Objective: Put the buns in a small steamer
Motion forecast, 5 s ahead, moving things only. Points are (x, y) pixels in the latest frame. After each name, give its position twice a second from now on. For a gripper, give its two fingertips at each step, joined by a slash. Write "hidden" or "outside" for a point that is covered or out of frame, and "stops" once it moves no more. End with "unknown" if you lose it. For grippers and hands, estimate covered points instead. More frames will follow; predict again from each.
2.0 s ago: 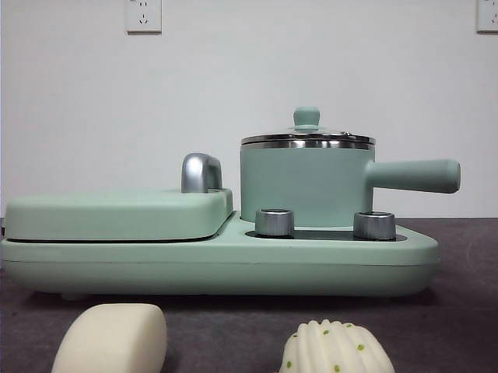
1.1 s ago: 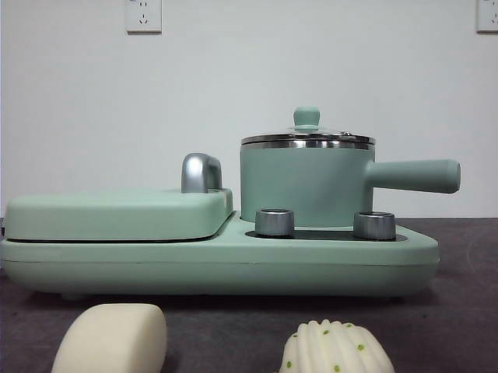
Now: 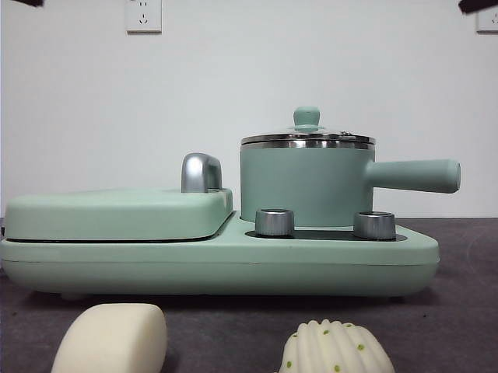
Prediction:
glass lid with green knob: (307, 132) (307, 132) (307, 132) (307, 132) (307, 132) (307, 132) (307, 132) (304, 128) (280, 102) (223, 53) (147, 37)
left gripper: (42, 5)/(58, 0) (56, 21)/(73, 11) (142, 19)/(160, 6) (235, 58)/(258, 46) (307, 85)/(335, 76) (295, 124)/(335, 120) (313, 125)/(329, 123) (310, 120)/(326, 118) (289, 90)/(305, 87) (237, 41)/(255, 40) (164, 27)/(187, 26)
right gripper: (465, 5)/(461, 9) (451, 17)/(472, 23) (451, 17)/(472, 23) (451, 16)/(472, 23) (451, 16)/(472, 23) (451, 16)/(472, 23) (450, 16)/(472, 24) (452, 19)/(474, 27) (452, 22)/(473, 33) (434, 16)/(451, 33) (369, 11)/(380, 35)

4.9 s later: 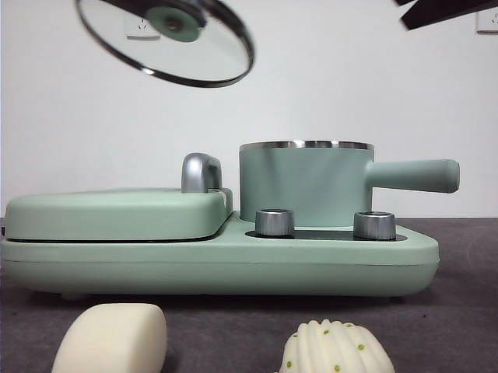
glass lid with green knob: (166, 34) (75, 50) (26, 42) (17, 43) stops
smooth white bun: (111, 349) (111, 349) (111, 349) (111, 349) (100, 306) (237, 78) (303, 31) (296, 114) (293, 154) hidden hidden
left gripper: (183, 23)/(205, 22) (91, 42)/(116, 42) (38, 29)/(66, 30) (29, 30)/(58, 32) stops
right gripper: (397, 2)/(405, 26) (262, 47)/(279, 71) (103, 256)/(157, 227) (86, 371)/(129, 370) (97, 330)/(140, 307) (221, 83)/(272, 115) (292, 35)/(336, 57) (286, 120)/(321, 128) (275, 161)/(307, 163) (277, 170)/(312, 171) (265, 138)/(310, 147)

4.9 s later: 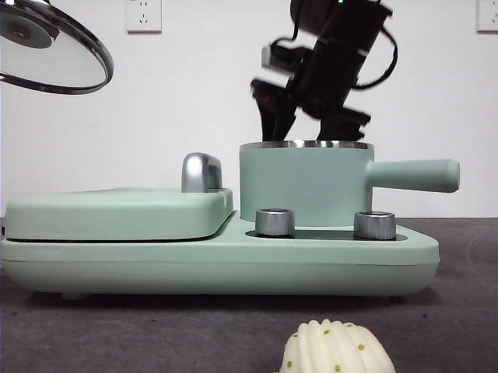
ridged bun with green specks: (336, 357) (336, 357) (336, 357) (336, 357) (335, 359) (342, 314) (365, 176) (373, 18) (338, 44) hidden hidden
right gripper: (269, 163)/(313, 167) (255, 75)/(302, 95) (265, 161)/(309, 164) (284, 274)/(334, 257) (314, 354)/(348, 342) (331, 341)/(356, 328) (346, 205)/(388, 202) (351, 21)/(401, 48) (322, 49)/(358, 59) (312, 151)/(342, 146) (305, 156)/(340, 154)

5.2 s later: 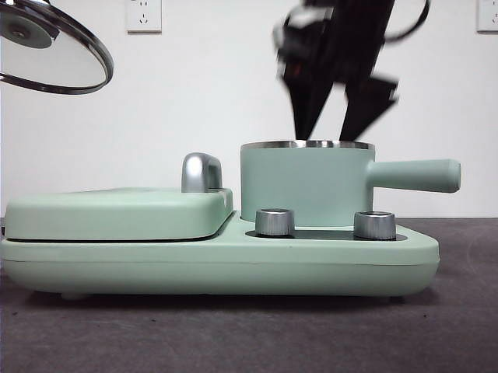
glass lid with green knob: (17, 43) (17, 43) (18, 42) (56, 33) (156, 55) (249, 93) (298, 116) (307, 126) (306, 129) (302, 130) (308, 132)
left gripper: (29, 30)/(58, 32) (29, 30)/(58, 32) (30, 29)/(59, 31) (72, 24)/(98, 24) (172, 48)/(193, 47) (260, 83)/(278, 81) (306, 107)/(322, 104) (314, 118)/(330, 115) (312, 122)/(328, 119) (309, 124)/(325, 121) (314, 126)/(331, 124)
right gripper: (301, 148)/(340, 149) (265, 7)/(307, 22) (310, 62)/(350, 73) (451, 61)/(489, 64) outside outside outside outside outside outside outside

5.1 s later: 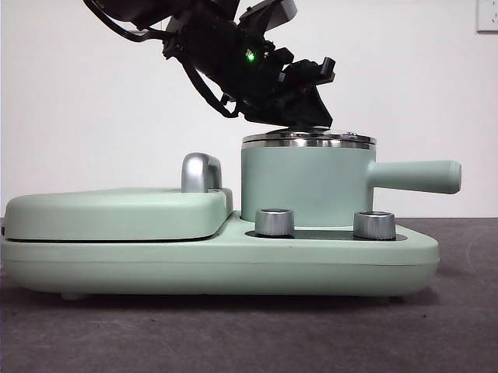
left gripper: (315, 127)/(331, 124) (307, 127)/(332, 125) (288, 120)/(325, 116) (229, 120)/(263, 109) (131, 133)/(168, 115) (8, 87)/(50, 65) (0, 33)/(3, 13) outside outside outside outside
right gripper: outside outside outside outside outside (359, 39)/(405, 63) (312, 21)/(361, 47) (327, 24)/(335, 30) stops

